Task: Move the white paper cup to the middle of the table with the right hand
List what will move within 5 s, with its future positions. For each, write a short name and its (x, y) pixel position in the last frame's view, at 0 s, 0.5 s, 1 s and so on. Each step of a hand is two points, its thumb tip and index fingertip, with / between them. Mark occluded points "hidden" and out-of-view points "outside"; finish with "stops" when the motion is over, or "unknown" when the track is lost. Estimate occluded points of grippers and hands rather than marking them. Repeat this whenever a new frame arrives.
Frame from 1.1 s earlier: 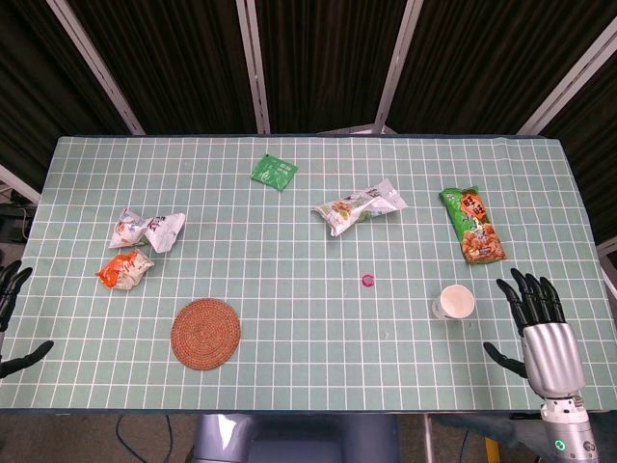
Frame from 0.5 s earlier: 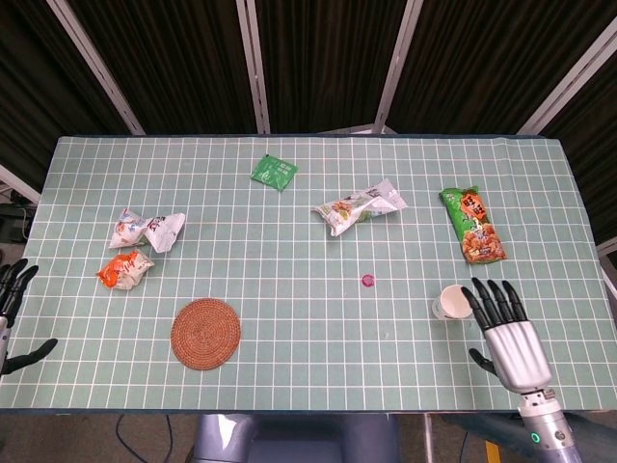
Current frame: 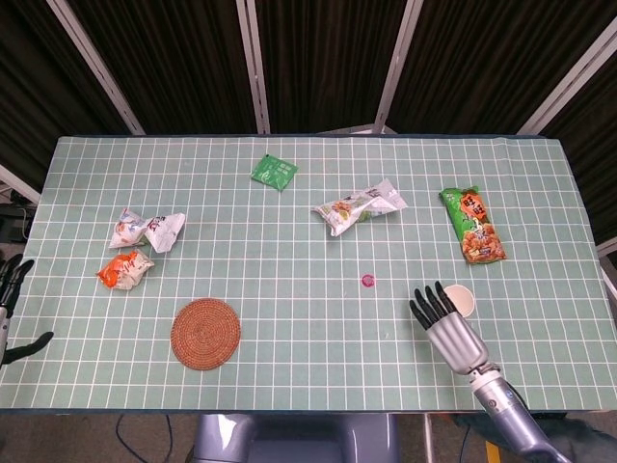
white paper cup: (453, 303) (454, 303) (456, 298) (420, 303) (383, 315) (359, 327) (362, 337) (369, 333) stops
right robot hand: (447, 340)/(411, 302) (461, 325)/(409, 292) (466, 313)/(426, 290) (428, 317)/(403, 291) (394, 330)/(367, 294) (377, 343)/(339, 299) (367, 347)/(329, 321) (370, 352)/(325, 352) (375, 350)/(322, 345) (376, 347)/(319, 340) (372, 344)/(325, 335)

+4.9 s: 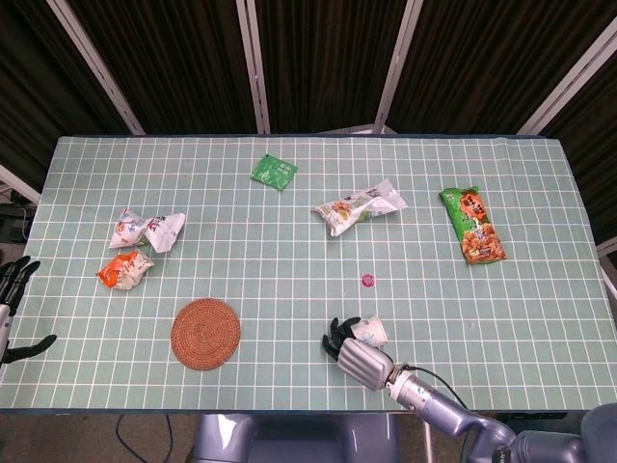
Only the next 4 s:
white paper cup: (368, 333) (368, 325) (360, 280) (364, 265) (362, 260) (362, 261) (373, 271) stops
right robot hand: (374, 345)/(325, 337) (366, 339)/(324, 326) (355, 296)/(336, 258) (358, 277)/(352, 237) (353, 271)/(348, 232) (355, 272)/(351, 233) (357, 282)/(351, 236) (357, 293)/(348, 246) (373, 286)/(364, 232)

